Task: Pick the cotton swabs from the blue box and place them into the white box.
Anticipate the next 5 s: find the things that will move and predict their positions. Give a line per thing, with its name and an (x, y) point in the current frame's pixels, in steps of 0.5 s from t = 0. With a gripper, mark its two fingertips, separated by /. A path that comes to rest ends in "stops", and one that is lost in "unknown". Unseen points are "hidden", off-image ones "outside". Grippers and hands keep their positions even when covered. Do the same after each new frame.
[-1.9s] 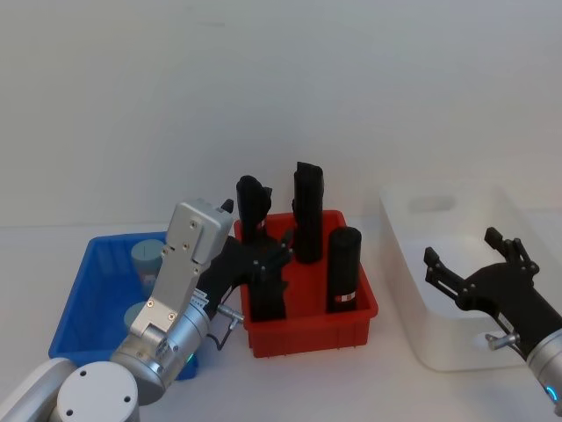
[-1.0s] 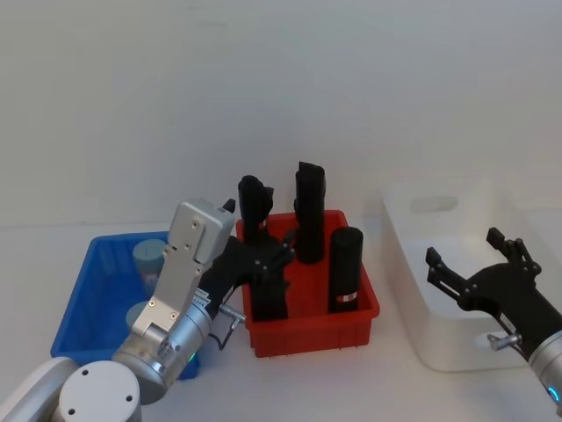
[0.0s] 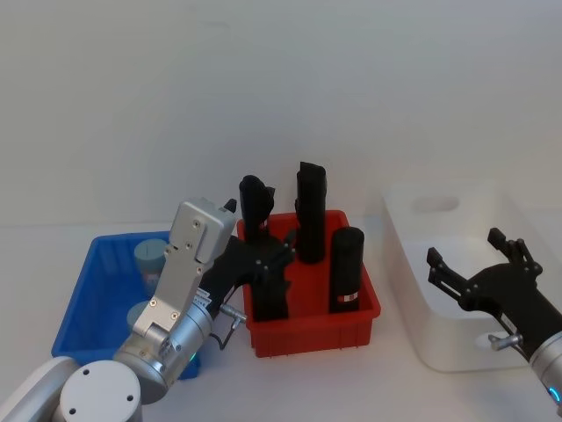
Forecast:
black garbage bag roll: (343, 269) (343, 269) (343, 269) (343, 269) (343, 269) (345, 269) (346, 269) (346, 268) (346, 249) (367, 213) (421, 185)
robot's right gripper: (430, 254)/(489, 235) (416, 255)/(473, 235) (380, 270)/(429, 246) (352, 271)/(398, 247) (333, 266)/(380, 242) (322, 262)/(368, 239) (321, 259)/(358, 241) (326, 255)/(350, 244) (326, 234)/(349, 224) (342, 168)/(367, 159) (405, 110)/(435, 101)

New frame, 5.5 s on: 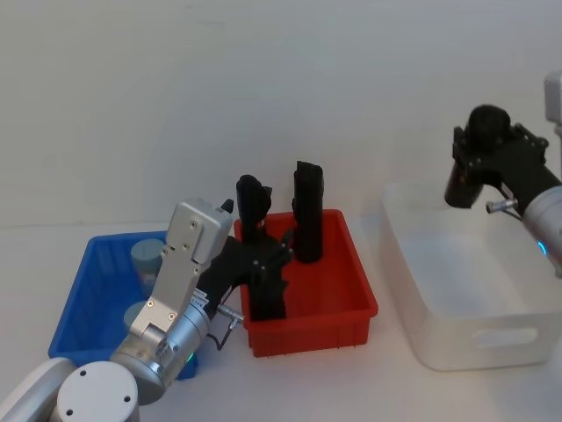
black garbage bag roll: (475, 156) (477, 244) (502, 280) (479, 315) stops
robot's left gripper: (230, 208)/(286, 236) (230, 208)/(286, 236) (230, 207)/(285, 235) (158, 192)/(220, 216) (104, 207)/(168, 226) (112, 232)/(170, 250) (115, 237)/(172, 255) (124, 251)/(179, 265) (128, 273)/(181, 287) (125, 288)/(177, 303) (124, 298)/(175, 314)
robot's right gripper: (462, 134)/(492, 125) (463, 162)/(505, 149) (457, 172)/(515, 153) stops

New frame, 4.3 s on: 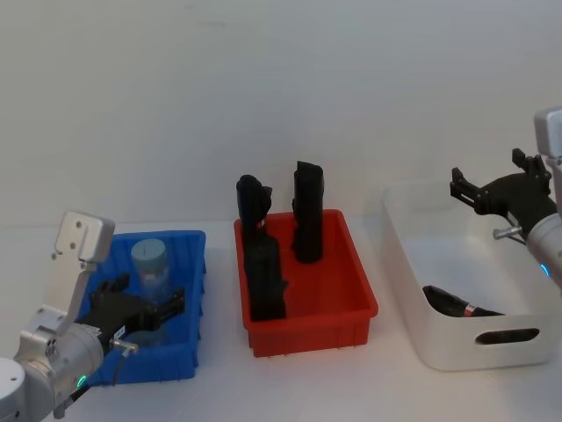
cotton swab jar with blue lid: (146, 327) (147, 327) (148, 327) (146, 325) (142, 322) (139, 319) (140, 279) (143, 230) (191, 171) (268, 124) (374, 100)
robot's left gripper: (126, 283)/(178, 297) (124, 293)/(175, 309) (123, 305)/(174, 321) (117, 311)/(167, 327) (123, 314)/(157, 325) (121, 312)/(156, 323) (115, 273)/(152, 284) (119, 215)/(158, 226) (157, 147)/(199, 162) (240, 95)/(284, 115) (348, 72)/(394, 98)
robot's right gripper: (458, 175)/(515, 156) (458, 175)/(515, 156) (458, 175)/(515, 156) (458, 175)/(515, 156) (458, 175)/(515, 156) (458, 175)/(515, 156) (458, 175)/(515, 156) (447, 170)/(504, 148) (413, 173)/(466, 142) (392, 184)/(441, 146) (377, 196)/(423, 149)

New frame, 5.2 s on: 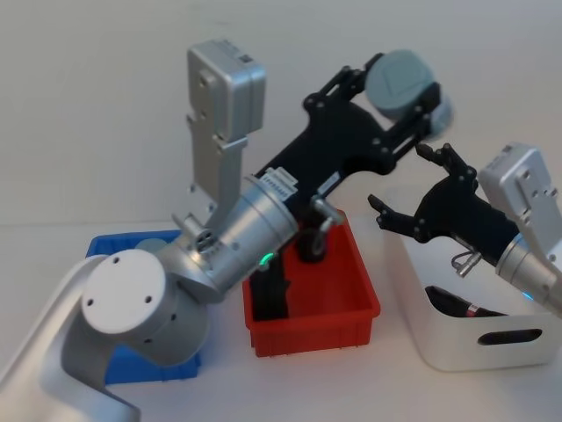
cotton swab jar with blue lid: (408, 93) (413, 93) (361, 106) (349, 118) (354, 144) (352, 164) (352, 181) (354, 189) stops
robot's left gripper: (382, 68)/(429, 95) (386, 67)/(434, 95) (335, 82)/(381, 109) (325, 92)/(369, 119) (335, 119)/(375, 146) (335, 140)/(373, 167) (334, 159)/(371, 186) (334, 167)/(371, 193) stops
robot's right gripper: (371, 199)/(416, 150) (368, 194)/(413, 143) (378, 186)/(426, 135) (376, 189)/(423, 137) (357, 216)/(399, 160) (354, 220)/(397, 164) (350, 220)/(394, 165) (343, 221)/(386, 167) (339, 221)/(379, 171) (344, 213)/(370, 180) (344, 213)/(370, 180)

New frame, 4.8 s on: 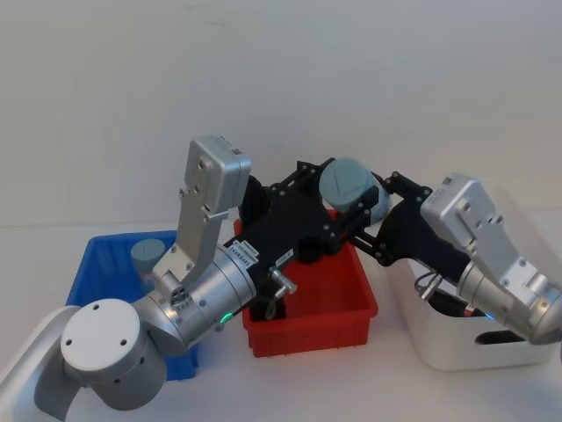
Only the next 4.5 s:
cotton swab jar with blue lid: (355, 191) (360, 189) (364, 186) (413, 175) (470, 174) (483, 179) (495, 248) (503, 298) stops
robot's left gripper: (335, 170)/(372, 196) (332, 168)/(376, 199) (326, 165)/(380, 203) stops
robot's right gripper: (344, 213)/(370, 180) (344, 213)/(370, 179) (353, 209)/(381, 177) (397, 196)/(429, 171) (449, 194)/(485, 179) (460, 203)/(494, 194) (442, 202)/(492, 191) (438, 201)/(490, 190) stops

